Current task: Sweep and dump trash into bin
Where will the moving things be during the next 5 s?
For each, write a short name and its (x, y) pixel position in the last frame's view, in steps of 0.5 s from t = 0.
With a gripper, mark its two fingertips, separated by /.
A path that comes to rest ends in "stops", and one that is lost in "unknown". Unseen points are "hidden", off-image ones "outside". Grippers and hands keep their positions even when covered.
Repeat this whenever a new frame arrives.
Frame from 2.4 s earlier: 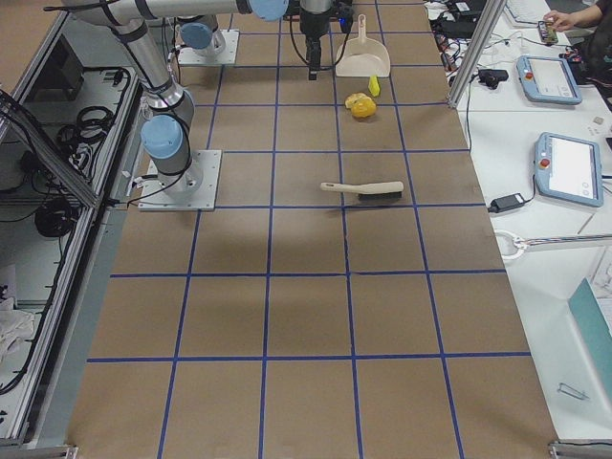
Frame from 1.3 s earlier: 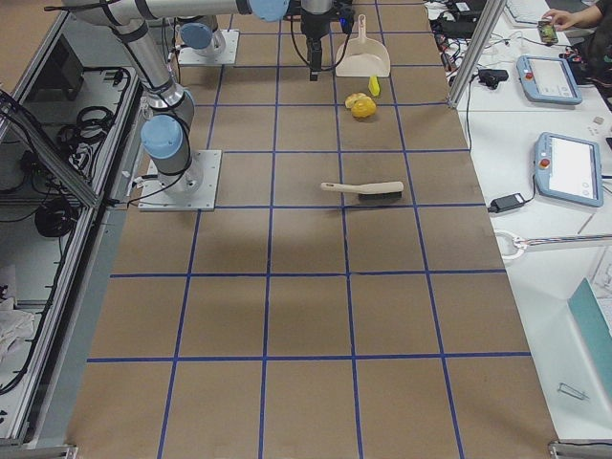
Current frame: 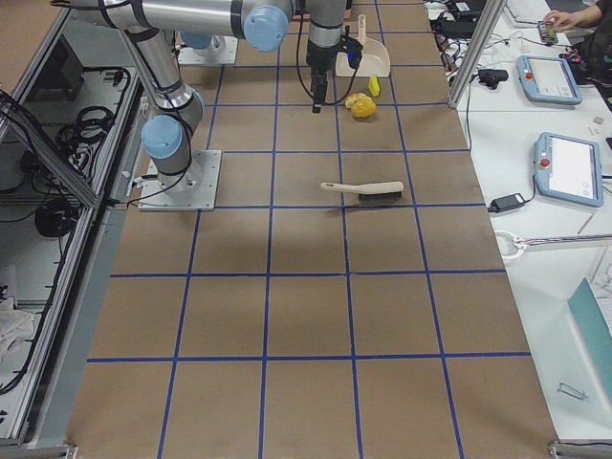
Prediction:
robot's right gripper: (315, 92)/(316, 112) (316, 119)/(320, 140) (322, 149)/(326, 170) (327, 167)/(330, 189) (329, 173)/(332, 195) (329, 177)/(331, 199) (327, 180)/(329, 202) (328, 183)/(329, 200) (327, 184)/(329, 199) (327, 188)/(327, 196) (330, 185)/(331, 191)

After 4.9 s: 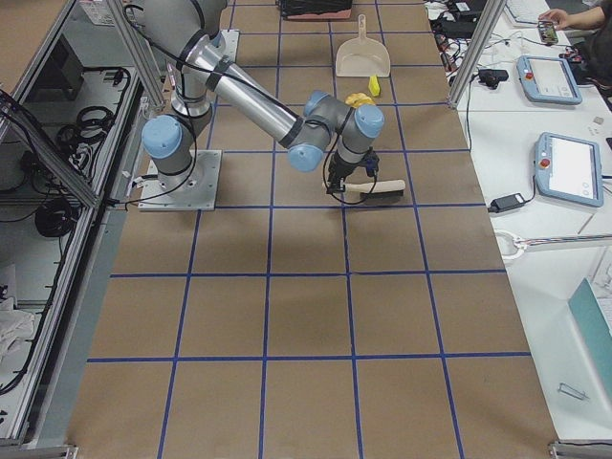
cream hand brush with black bristles: (370, 188) (376, 173) (379, 156) (375, 137) (368, 124) (360, 116) (357, 114) (354, 112) (353, 108) (355, 103) (357, 97)
orange-yellow toy potato: (363, 108) hidden hidden (363, 108) (363, 108) (363, 107) (363, 106) (363, 105) (362, 103) (362, 98) (363, 94)
robot's left gripper: outside (365, 2)/(345, 6) (368, 19)/(349, 21) (370, 25)/(351, 26) (369, 26)/(351, 28) (365, 29)/(357, 29) stops
robot's right gripper: (328, 186)/(329, 193) (337, 174)/(338, 180) (339, 157)/(340, 163) (337, 132)/(337, 137) (326, 112)/(325, 117) (320, 105)/(319, 111) (318, 102)/(316, 107) (316, 99)/(314, 104) (316, 95)/(315, 100) (317, 93)/(316, 98) (321, 86)/(319, 91)

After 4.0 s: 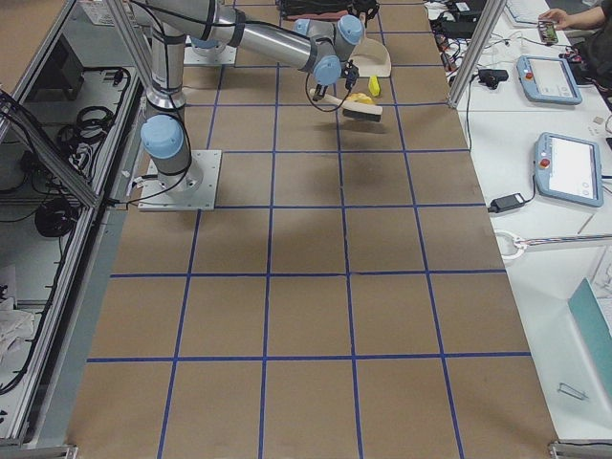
cream hand brush with black bristles: (353, 108) (355, 102) (358, 96) (359, 90) (358, 83) (357, 76) (356, 68) (353, 61) (346, 55) (342, 51) (339, 47)
orange-yellow toy potato: (361, 102) (362, 98) (364, 93) (365, 88) (367, 82) (369, 75) (371, 70) stops
pale yellow bread piece: (355, 98) (355, 94) (356, 90) (357, 86) (358, 79) (358, 73) hidden hidden (350, 66) stops
yellow sponge piece: (374, 85) (374, 84) (374, 84) (375, 82) (378, 78) (381, 74) (383, 70) stops
robot's right gripper: (316, 95)/(315, 100) (318, 93)/(316, 98) (321, 85)/(320, 90) (323, 79)/(322, 84) (324, 71)/(322, 76) (321, 65)/(319, 70) (322, 56)/(320, 61) (319, 48)/(316, 52) (311, 39)/(308, 43) (305, 29)/(302, 33) (302, 23)/(299, 28)

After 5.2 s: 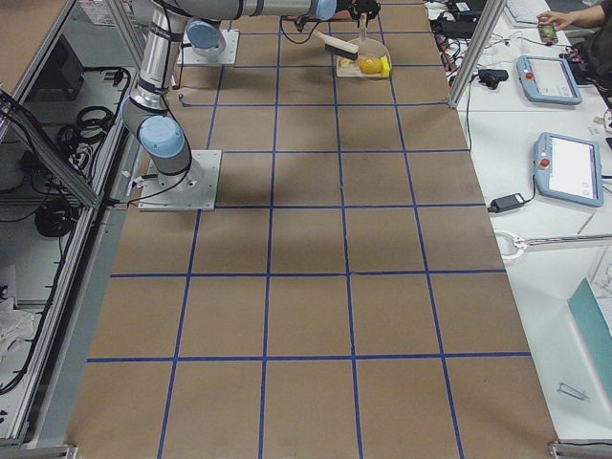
cream hand brush with black bristles: (338, 46) (348, 56) (358, 66) (368, 76) (377, 101) (382, 133) (381, 157) (380, 165) (378, 172) (378, 178) (379, 183)
beige dustpan: (363, 54) (363, 54) (363, 54) (363, 54) (363, 54) (365, 53) (369, 48) (376, 42) (379, 27) (381, 17) hidden
orange-yellow toy potato: (370, 66) (370, 66) (370, 65) (370, 65) hidden hidden hidden (383, 48) (381, 31) (379, 19) hidden
pale yellow bread piece: (349, 63) (349, 63) (349, 62) (349, 62) hidden hidden hidden (361, 49) (362, 34) (362, 24) hidden
yellow sponge piece: (385, 66) (385, 66) (385, 65) (385, 65) (385, 65) hidden hidden (399, 47) (396, 28) (394, 16) hidden
robot's left gripper: (366, 29)/(359, 29) (366, 28)/(359, 29) (366, 28)/(359, 29) (366, 28)/(359, 29) (366, 28)/(359, 29) (367, 23)/(360, 24) (367, 23)/(360, 24) (373, 20)/(366, 21) (375, 9)/(368, 11) outside outside
robot's right gripper: (303, 27)/(300, 31) (306, 37)/(304, 41) (314, 48)/(312, 52) (326, 68)/(325, 73) (335, 96)/(335, 101) (338, 129)/(338, 135) (336, 153)/(336, 159) (334, 159)/(334, 165) (333, 167)/(333, 174) (333, 172)/(333, 179) (335, 179)/(335, 186)

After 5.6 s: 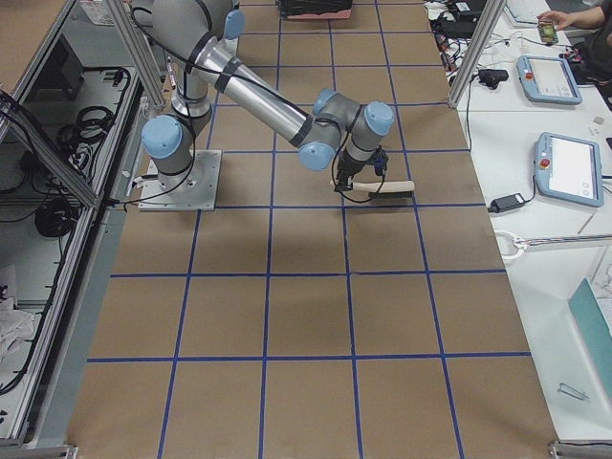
robot's left gripper: outside outside outside outside outside outside outside outside (368, 6)/(362, 6) (372, 19)/(365, 19) (372, 23)/(365, 23)
robot's right gripper: (336, 185)/(337, 191) (336, 186)/(336, 193) (336, 187)/(336, 193) (336, 186)/(337, 193) (337, 183)/(337, 196) (339, 174)/(340, 196) (337, 146)/(339, 168) (329, 103)/(333, 123) (328, 80)/(329, 99) (327, 75)/(328, 93) (322, 71)/(323, 89)

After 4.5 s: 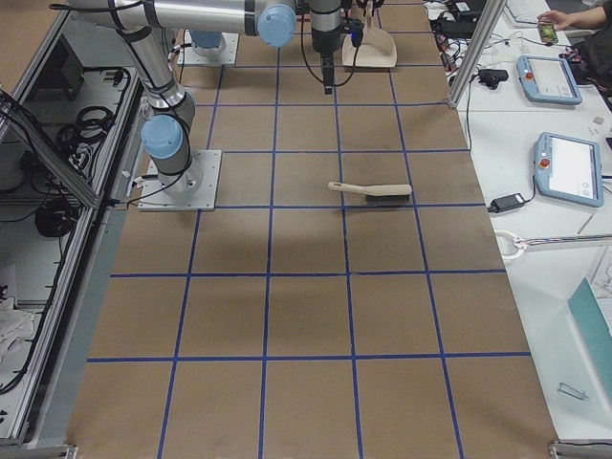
robot's left gripper: (372, 18)/(365, 18) (372, 23)/(365, 23) (369, 25)/(362, 24) (369, 24)/(361, 24) (370, 19)/(357, 18) (362, 1)/(350, 4) outside outside outside outside outside

